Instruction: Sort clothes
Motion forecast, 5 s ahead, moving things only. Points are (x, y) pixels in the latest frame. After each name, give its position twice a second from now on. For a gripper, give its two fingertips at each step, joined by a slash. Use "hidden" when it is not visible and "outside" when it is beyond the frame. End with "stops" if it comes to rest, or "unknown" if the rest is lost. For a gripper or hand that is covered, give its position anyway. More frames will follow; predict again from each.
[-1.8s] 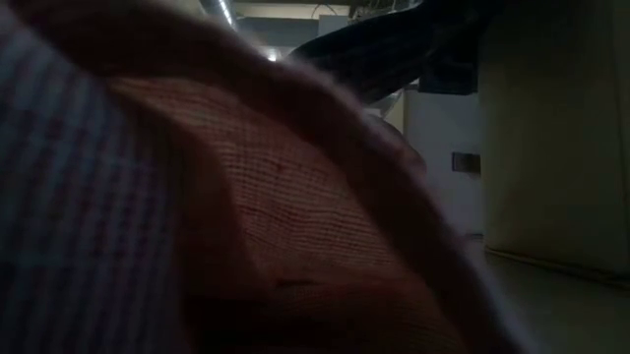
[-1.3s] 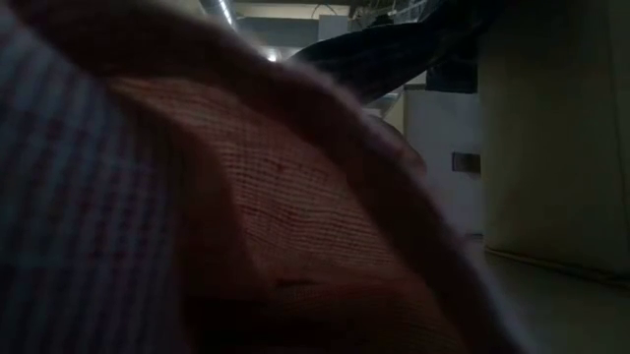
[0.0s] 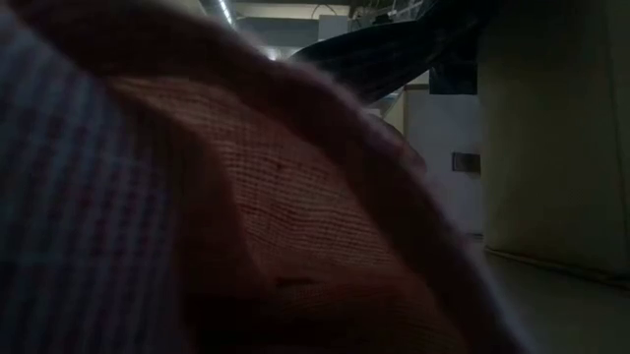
dark plaid garment: (406, 45) (410, 43) (414, 40) (418, 37) (389, 41) (386, 28) (398, 26) (470, 52) (538, 65) (519, 30) (513, 15)

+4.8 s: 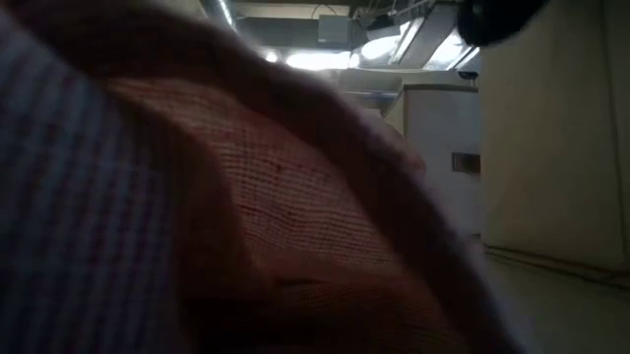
dark plaid garment: (507, 10) (522, 22) (522, 22) (522, 22) (484, 8) hidden hidden hidden hidden hidden hidden

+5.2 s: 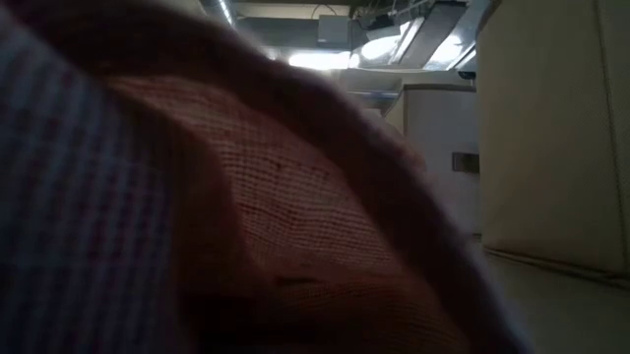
pink checked shirt: (222, 197) (222, 197) (220, 197) (213, 200) (210, 203) (215, 205) (219, 205) (285, 187) (305, 133) (319, 84) (327, 28)
teal cloth: hidden hidden hidden hidden hidden hidden hidden (30, 172) (118, 177) (113, 199) (108, 217)
left gripper: outside outside outside outside outside outside (165, 143)/(184, 137) (156, 154)/(174, 148) (150, 166)/(171, 158) stops
right gripper: outside outside (305, 109)/(343, 118) (281, 157)/(323, 166) (283, 187)/(317, 191) (293, 183)/(305, 186) (295, 162)/(307, 165) (317, 88)/(329, 90) (330, 5)/(342, 7) outside outside

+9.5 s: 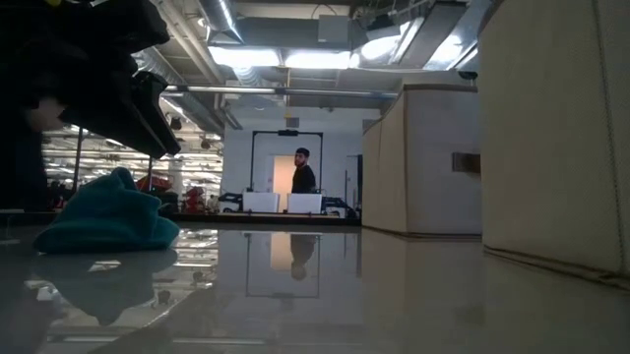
left gripper: (159, 159)/(179, 152) (159, 159)/(179, 152) (159, 159)/(179, 152) (159, 159)/(179, 152) (159, 159)/(179, 152) (159, 159)/(179, 152) (159, 159)/(179, 152) (123, 173)/(147, 166) (88, 187)/(114, 180) (79, 192)/(107, 186) (101, 187)/(129, 185)
right gripper: outside outside outside outside outside outside outside outside outside (137, 147)/(159, 162) (115, 197)/(133, 207)

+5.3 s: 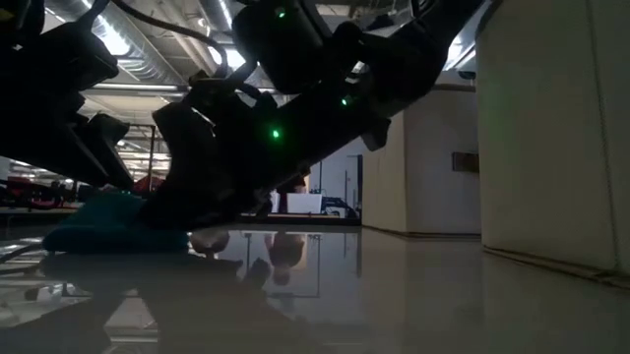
teal cloth: (116, 223) (129, 222) hidden hidden hidden hidden hidden hidden hidden hidden hidden
left gripper: (101, 187)/(132, 188) (101, 187)/(132, 188) (101, 187)/(132, 188) (101, 187)/(132, 188) (101, 187)/(132, 188) (101, 187)/(132, 188) (106, 188)/(135, 188) (109, 188)/(137, 188) (110, 189)/(138, 188) (114, 181)/(144, 179) (119, 170)/(150, 169)
right gripper: (130, 214)/(141, 223) (150, 209)/(156, 215) outside outside outside outside outside outside outside outside outside

